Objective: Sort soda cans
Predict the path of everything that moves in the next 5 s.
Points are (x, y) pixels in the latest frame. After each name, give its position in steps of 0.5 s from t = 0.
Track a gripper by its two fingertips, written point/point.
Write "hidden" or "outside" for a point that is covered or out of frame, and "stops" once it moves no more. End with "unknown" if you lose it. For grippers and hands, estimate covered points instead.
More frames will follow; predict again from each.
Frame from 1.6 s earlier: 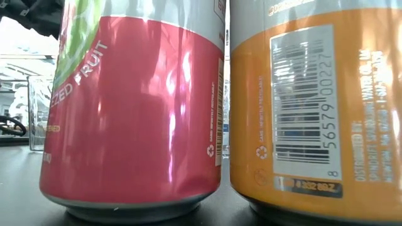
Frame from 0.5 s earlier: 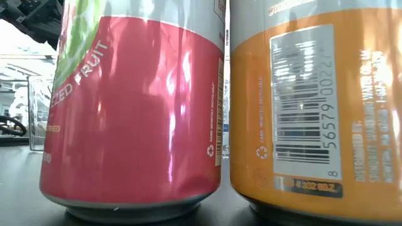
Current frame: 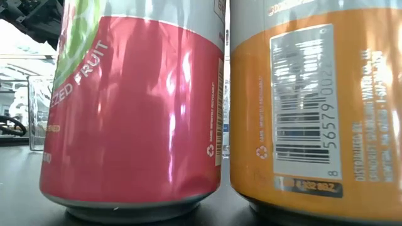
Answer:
orange and silver soda can: (322, 100) (322, 100) (322, 100) (315, 99) (309, 98) (305, 95) (290, 72) (274, 49) (264, 37) (275, 67) (278, 87)
right gripper: outside outside outside outside outside (344, 14)/(276, 37) (312, 17)/(273, 35) (280, 20)/(271, 32) (258, 29)/(269, 36) (276, 62)/(272, 64) (280, 81)/(275, 82)

